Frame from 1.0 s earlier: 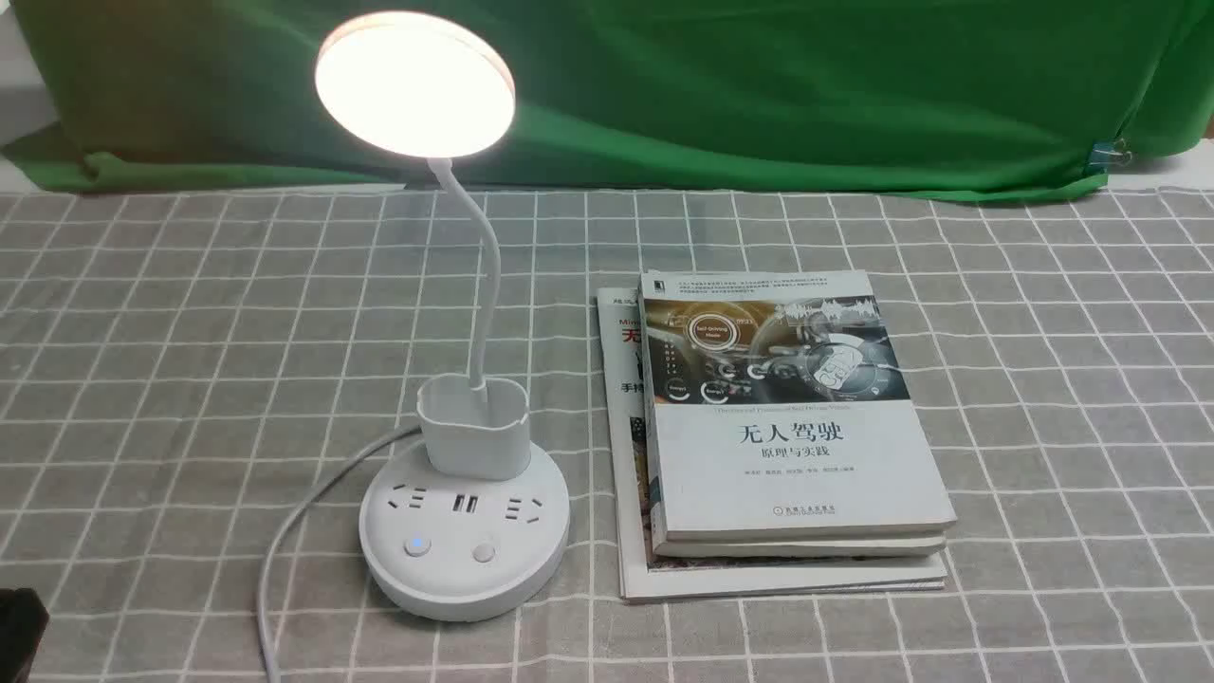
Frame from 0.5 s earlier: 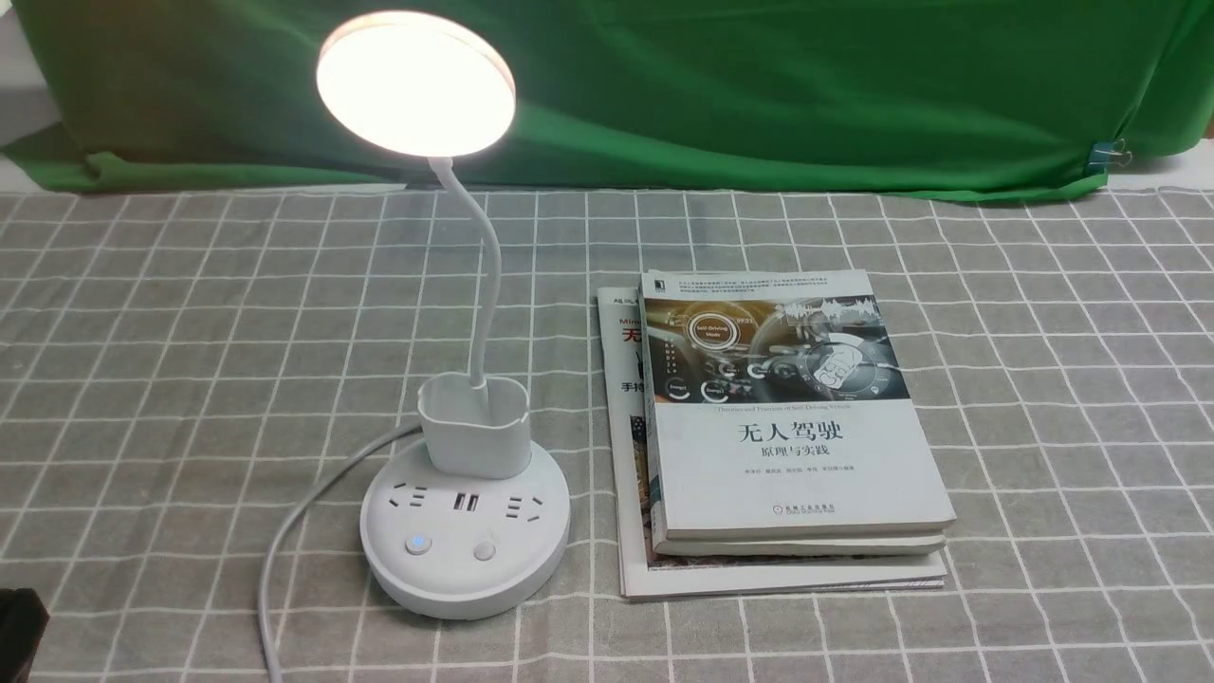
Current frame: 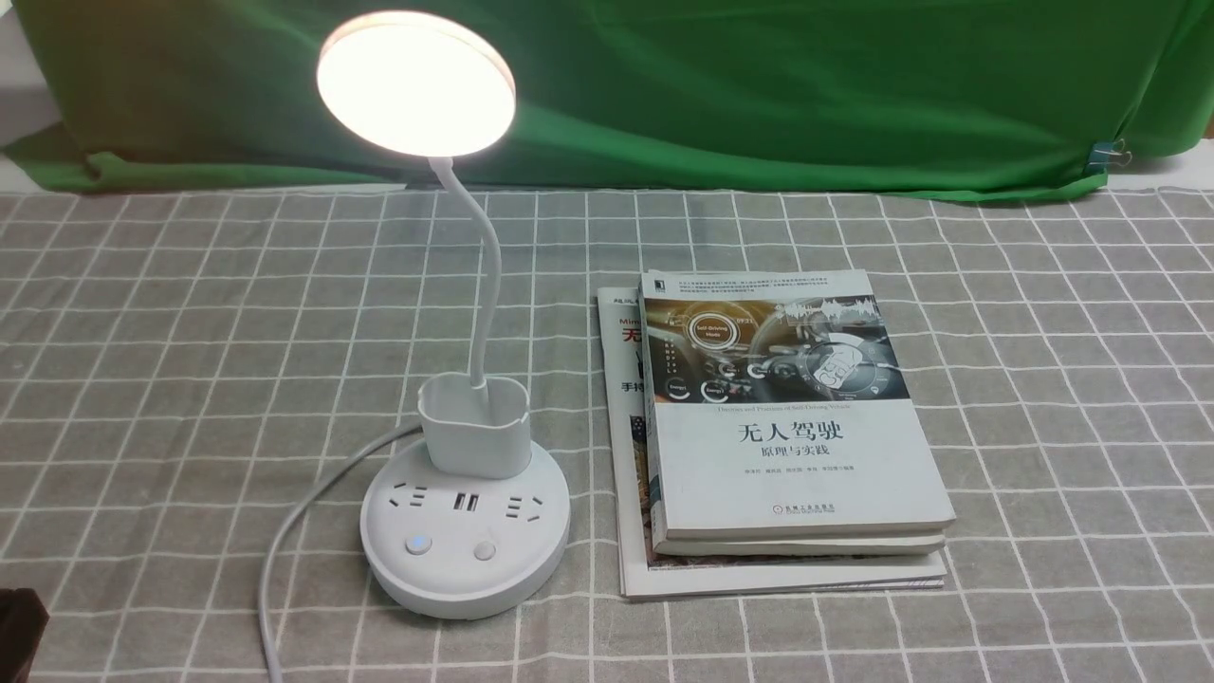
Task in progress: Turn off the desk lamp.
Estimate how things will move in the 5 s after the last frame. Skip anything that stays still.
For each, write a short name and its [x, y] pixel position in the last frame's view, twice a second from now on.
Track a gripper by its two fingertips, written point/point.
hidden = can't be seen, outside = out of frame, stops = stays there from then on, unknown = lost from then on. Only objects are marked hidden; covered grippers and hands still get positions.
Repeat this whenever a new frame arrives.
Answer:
robot's left gripper: [4, 617]/[5, 617] outside outside outside [102, 547]/[103, 547] [397, 528]/[397, 528] [497, 530]/[498, 530] [491, 558]/[491, 558] [494, 553]/[494, 553] [490, 510]/[490, 511] [384, 515]/[384, 515]

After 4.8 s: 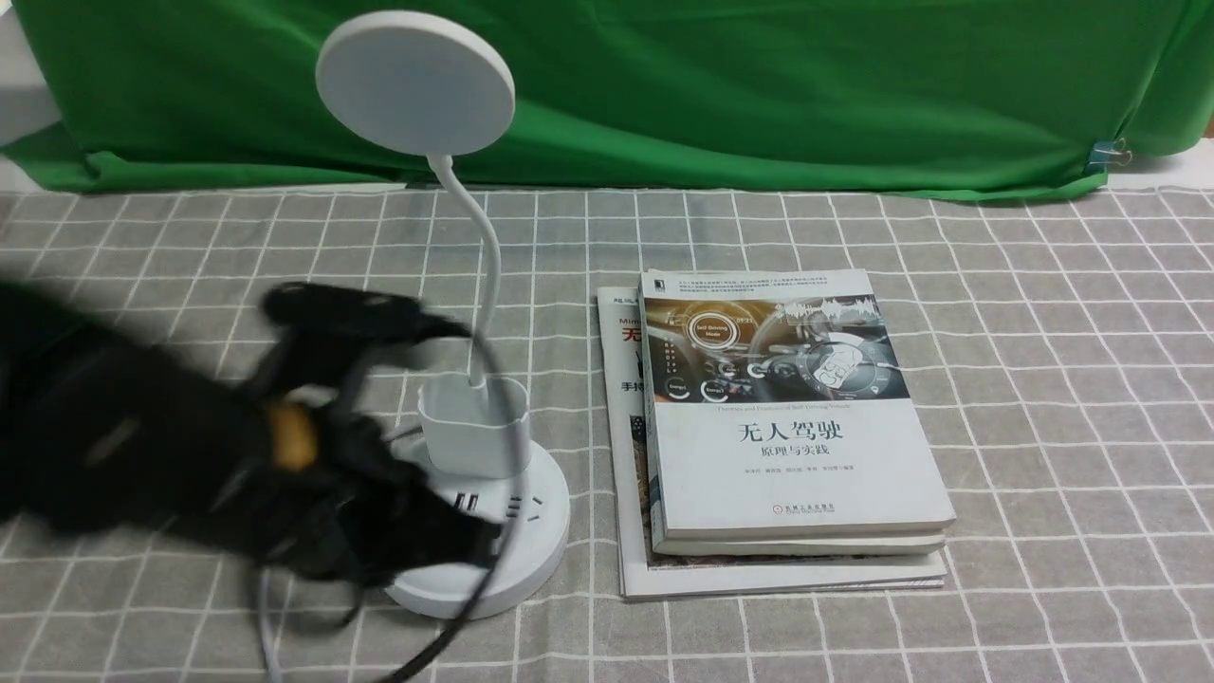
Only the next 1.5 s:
robot's left gripper: [428, 541]/[428, 541] [336, 538]/[336, 538] [317, 493]/[317, 493] outside

